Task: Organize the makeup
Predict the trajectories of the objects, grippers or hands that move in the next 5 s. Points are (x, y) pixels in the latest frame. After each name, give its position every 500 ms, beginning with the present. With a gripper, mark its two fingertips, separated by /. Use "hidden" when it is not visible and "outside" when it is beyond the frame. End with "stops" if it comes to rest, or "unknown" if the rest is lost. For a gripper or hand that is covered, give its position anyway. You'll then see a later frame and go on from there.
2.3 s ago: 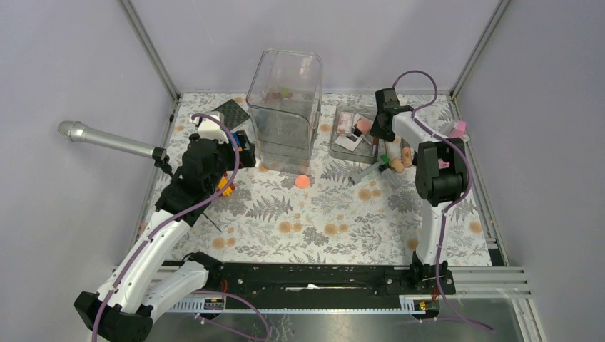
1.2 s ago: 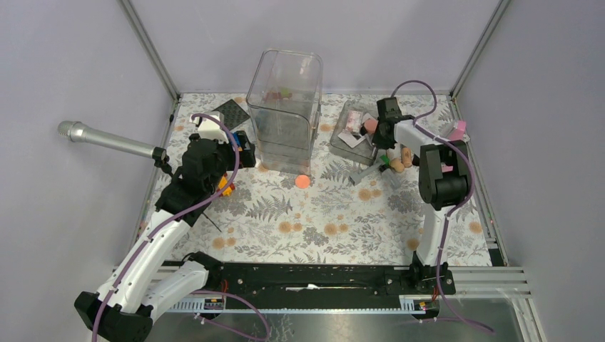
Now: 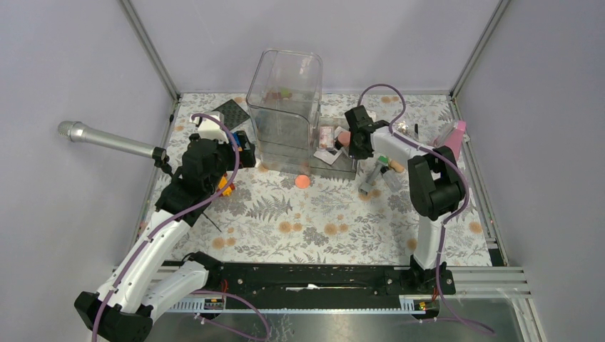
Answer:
clear drawer filled with makeup: (333, 147) (328, 145) (327, 144) (327, 144) (327, 144) (325, 144) (322, 144) stops
robot's left gripper: (223, 146)/(253, 144) (223, 146)/(253, 144) (228, 101)/(260, 99) (230, 65)/(259, 60) (236, 68)/(258, 64) (251, 73)/(256, 72) (249, 72)/(252, 71) stops
robot's right gripper: (356, 157)/(356, 157) (352, 154)/(352, 154) (350, 154)/(350, 154) (350, 154)/(350, 154) (350, 153)/(350, 153) (348, 153)/(348, 153) (343, 154)/(343, 154) stops

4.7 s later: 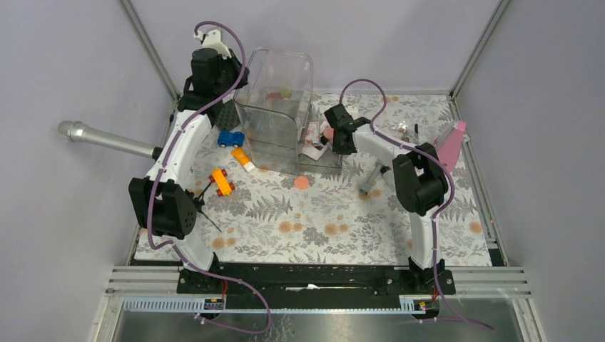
robot's right gripper: (342, 153)/(342, 153) (340, 154)/(340, 154) (343, 155)/(343, 155) (340, 157)/(340, 157) (333, 157)/(333, 157) (324, 156)/(327, 157) (324, 148)/(332, 150) (347, 150)/(359, 154) (355, 155)/(372, 158) (355, 159)/(373, 162) (349, 163)/(365, 164)

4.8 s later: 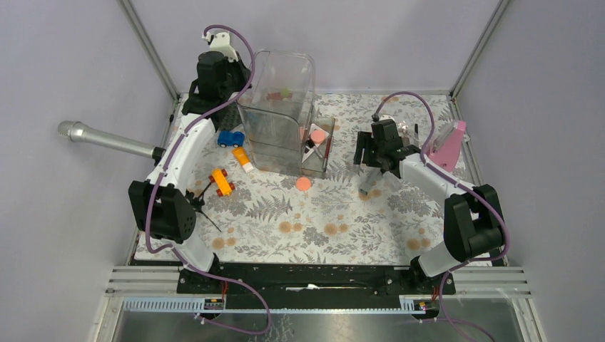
clear drawer filled with makeup: (306, 145) (306, 145) (306, 145) (306, 145) (306, 145) (306, 145) (307, 145) (307, 145) (304, 145) (297, 144) (288, 143)
robot's right gripper: (355, 158)/(373, 160) (335, 173)/(348, 173) (335, 167)/(348, 171) (341, 164)/(356, 167) (337, 159)/(352, 161) (335, 155)/(349, 157) (335, 156)/(347, 158) (336, 156)/(348, 157) (331, 158)/(343, 159) (323, 155)/(335, 157) (307, 148)/(317, 153)

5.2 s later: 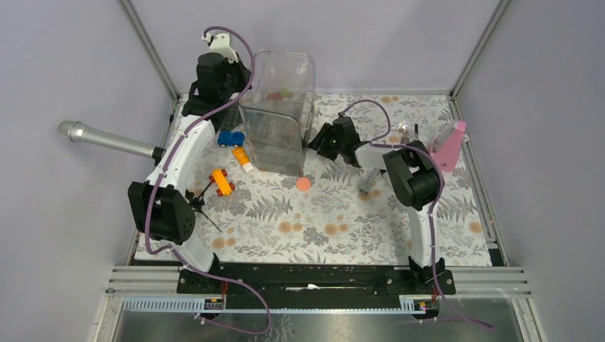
shallow clear drawer: (282, 134) (282, 134) (282, 134) (282, 134) (287, 135) (302, 136) (316, 138) stops
robot's right gripper: (308, 147)/(317, 152) (324, 151)/(330, 158) (316, 132)/(317, 138) (311, 129)/(311, 136) (309, 132)/(309, 132) (328, 135)/(328, 135) (342, 137)/(342, 137) (349, 136)/(353, 140) (390, 133)/(402, 141) (402, 147)/(416, 155) (414, 139)/(426, 146)

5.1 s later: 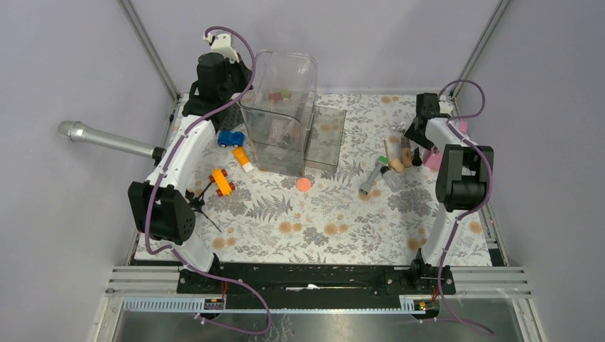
black makeup brush: (417, 145) (417, 145) (418, 144) (423, 139) (422, 148) (423, 147) (423, 147) (423, 147) (424, 140) (403, 114) (335, 117)
robot's right gripper: (414, 140)/(425, 146) (413, 148)/(424, 154) (415, 153)/(419, 156) (423, 140)/(426, 142) (393, 127)/(395, 128) (421, 140)/(428, 143) (417, 151)/(429, 154) (419, 153)/(424, 154) (423, 148)/(425, 149) (398, 111)/(400, 112) (331, 124)/(333, 125)

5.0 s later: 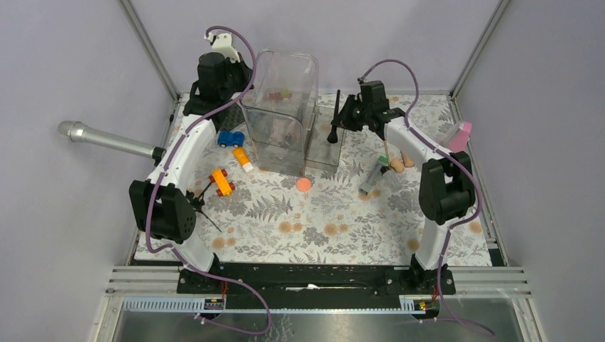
black makeup brush: (336, 116) (324, 128) (323, 137) stops
thin wooden makeup brush: (387, 150) (387, 150) (387, 150) (387, 151) (387, 151) (385, 147) (382, 141) (380, 135) (359, 134) (336, 133) (324, 136)
clear bottle with black cap: (390, 179) (390, 179) (390, 179) (390, 179) (390, 179) (388, 181) (385, 185) (382, 189) stops
robot's right gripper: (333, 123)/(335, 124) (321, 133)/(325, 135) (333, 128)/(340, 130) (380, 137)/(386, 138) (380, 149)/(387, 150) (383, 150)/(391, 151) (386, 150)/(386, 150) (385, 122)/(385, 122) (341, 119)/(341, 119) (328, 117)/(328, 117) (327, 123)/(328, 123)

